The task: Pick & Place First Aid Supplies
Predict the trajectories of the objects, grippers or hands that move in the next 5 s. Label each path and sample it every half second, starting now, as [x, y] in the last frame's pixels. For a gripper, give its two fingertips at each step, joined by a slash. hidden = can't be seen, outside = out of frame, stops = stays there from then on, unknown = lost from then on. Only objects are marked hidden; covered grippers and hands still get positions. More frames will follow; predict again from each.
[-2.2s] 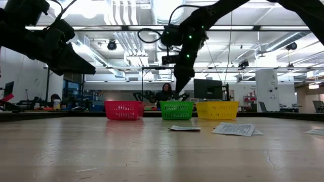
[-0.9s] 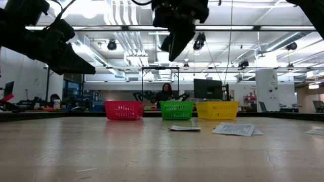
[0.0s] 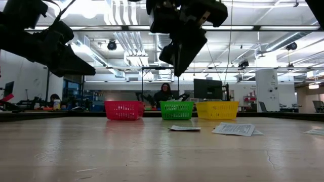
small white sachet: [185, 128] [185, 128] [185, 128] [185, 128] [183, 128] [179, 116] [175, 100] [191, 30] hidden [171, 94] [166, 92]
robot's right gripper: [182, 70]/[179, 72] [185, 80]/[180, 85] [189, 99]/[178, 104] [182, 130]/[174, 130] [183, 138]/[177, 137] [179, 137]/[179, 137] [176, 111]/[176, 111] [183, 43]/[182, 43] outside [172, 73]/[172, 73] [166, 94]/[166, 94]

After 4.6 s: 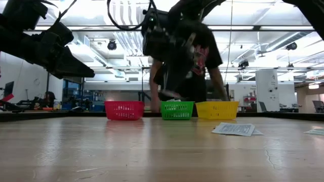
small white sachet: [171, 94] [164, 92] [166, 76] [176, 93] [175, 100] [174, 102] stops
robot's right gripper: [169, 90]/[169, 90] [163, 86]/[163, 86] [167, 72]/[167, 72] [177, 91]/[177, 91] [175, 96]/[175, 96] [175, 97]/[175, 98] [169, 83]/[169, 84] [186, 49]/[183, 54] [211, 21]/[206, 28] [241, 47]/[234, 55] [243, 62]/[236, 69]

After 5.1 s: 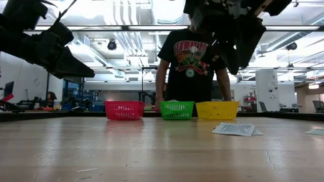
white sachet with black text: [234, 129] [234, 129] [234, 129] [233, 127] [233, 125] [230, 126] [226, 127] [223, 128] stops
robot's right gripper: [244, 64]/[236, 71] [231, 62]/[219, 68] [227, 94]/[217, 98] [228, 119]/[221, 120] [229, 125]/[223, 126] [224, 126]/[223, 127] [215, 117]/[215, 117] [189, 106]/[189, 106] [204, 95]/[203, 95] [223, 94]/[213, 99] [218, 108]/[205, 112]

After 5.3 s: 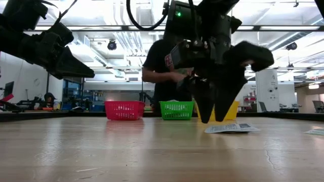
white sachet with black text: [223, 128] [223, 128] [222, 128] [215, 128] [209, 126] [171, 75] [163, 23] [160, 36] [166, 79] [172, 96] [175, 104]
white sachet with blue print: [242, 127] [242, 127] [240, 127] [233, 126] stops
robot's right gripper: [220, 118]/[207, 120] [218, 119]/[205, 120] [218, 129]/[208, 129] [209, 130]/[207, 130] [202, 120]/[202, 120] [163, 69]/[163, 69] [158, 27]/[158, 27] [162, 21]/[162, 21] [166, 75]/[166, 75] [173, 91]/[173, 91] [174, 102]/[174, 102]

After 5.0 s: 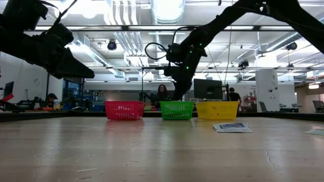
white sachet with blue print: [232, 127] [232, 127] [232, 127] [232, 127] [232, 127] [232, 127] [232, 127] [232, 127] [232, 128] [231, 128] [222, 119]
robot's right gripper: [174, 102]/[174, 102] [174, 101]/[175, 101] [173, 79]/[174, 80] [185, 52]/[182, 59] [218, 50]/[210, 60] [232, 83]/[224, 89] [233, 99]/[226, 103] [227, 110]/[221, 112] [236, 122]/[230, 123] [234, 128]/[231, 128] [224, 117]/[224, 117]

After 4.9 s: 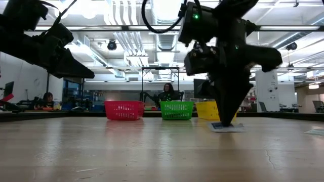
white sachet with blue print: [226, 127] [205, 89] [170, 54] [158, 62] [168, 89] [174, 101] [175, 104] stops
robot's right gripper: [226, 123]/[226, 123] [204, 86]/[204, 86] [167, 57]/[167, 57] [161, 52]/[161, 52] [173, 84]/[173, 84] [177, 101]/[177, 101] [178, 99]/[179, 99] [182, 74]/[182, 76] [206, 56]/[202, 62] [232, 86]/[227, 90] [232, 103]/[226, 107]

